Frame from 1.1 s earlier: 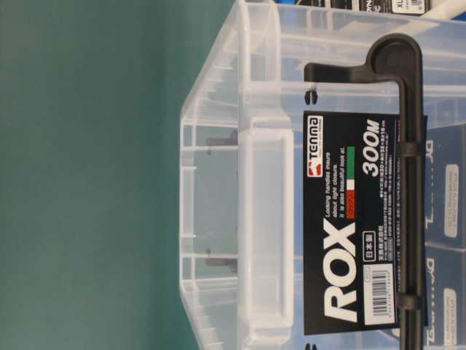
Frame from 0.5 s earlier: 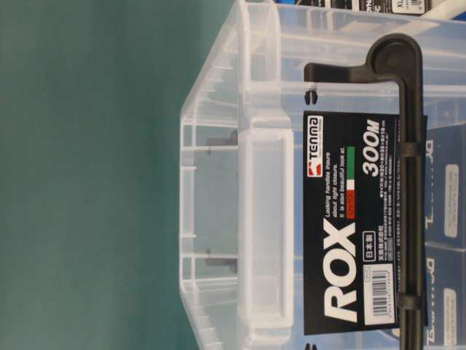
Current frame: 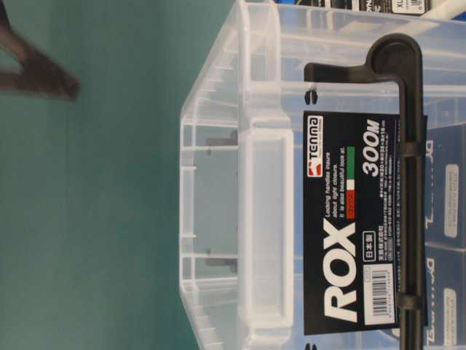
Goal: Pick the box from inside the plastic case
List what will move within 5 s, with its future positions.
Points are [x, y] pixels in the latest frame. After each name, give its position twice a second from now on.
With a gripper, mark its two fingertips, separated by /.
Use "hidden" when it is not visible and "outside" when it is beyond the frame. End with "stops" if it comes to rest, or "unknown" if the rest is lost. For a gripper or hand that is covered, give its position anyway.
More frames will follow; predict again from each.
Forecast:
small black box with white label: hidden hidden hidden hidden hidden hidden hidden hidden [137, 237] [79, 148] [9, 40]
black robot gripper: [75, 93]/[79, 86] [179, 208]/[181, 202] [253, 232]/[253, 226] [322, 241]/[317, 234] [345, 270]/[331, 259] [377, 278]/[359, 267] [372, 272]/[356, 262] [273, 259]/[266, 248] [174, 246]/[177, 234] outside outside

